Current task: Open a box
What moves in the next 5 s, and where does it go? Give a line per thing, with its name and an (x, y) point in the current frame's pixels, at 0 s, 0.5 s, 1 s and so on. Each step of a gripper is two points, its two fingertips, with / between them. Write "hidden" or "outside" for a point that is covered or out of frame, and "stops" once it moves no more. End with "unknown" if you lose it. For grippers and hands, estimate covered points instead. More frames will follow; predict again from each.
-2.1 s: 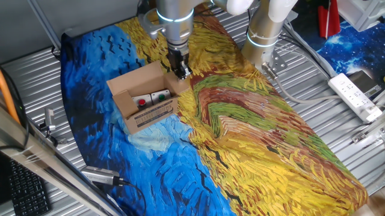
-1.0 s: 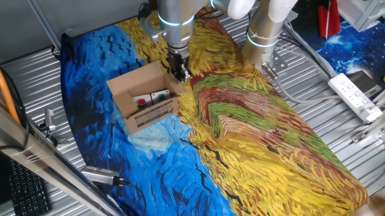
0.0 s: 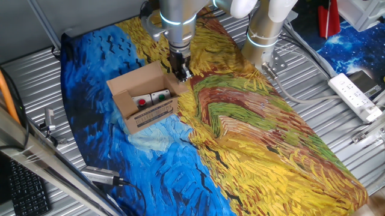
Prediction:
robot gripper: (184, 82)/(182, 80) (181, 81)/(179, 79) (179, 80)/(176, 77) (169, 82)/(167, 80) (158, 86)/(155, 84) (156, 89)/(153, 86) (154, 91)/(151, 88) (150, 94)/(148, 92) (147, 98)/(145, 96) stops

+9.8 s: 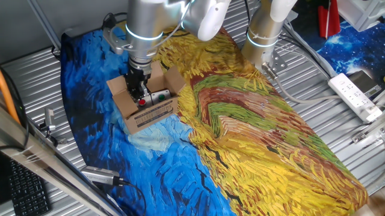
robot gripper: (140, 101)/(138, 99) (140, 100)/(137, 97) (139, 99)/(137, 97) (138, 98)/(136, 96) (139, 98)/(137, 96) (139, 98)/(136, 96) (136, 98)/(134, 96) (133, 98)/(131, 96) (130, 98)/(128, 96) (125, 100)/(123, 97) (120, 101)/(117, 99)

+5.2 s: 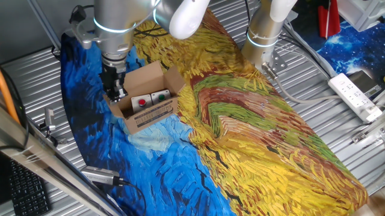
robot gripper: (118, 101)/(115, 99) (113, 105)/(110, 102) (109, 108)/(107, 106) (107, 111)/(105, 109) (106, 113)/(103, 110) (110, 111)/(108, 109) stops

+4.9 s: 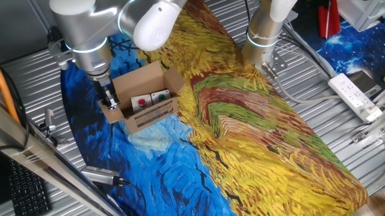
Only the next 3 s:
robot gripper: (113, 109)/(111, 107) (109, 110)/(107, 108) (109, 109)/(107, 107) (114, 105)/(111, 103) (119, 102)/(116, 100) (128, 98)/(126, 95) (140, 87)/(138, 85)

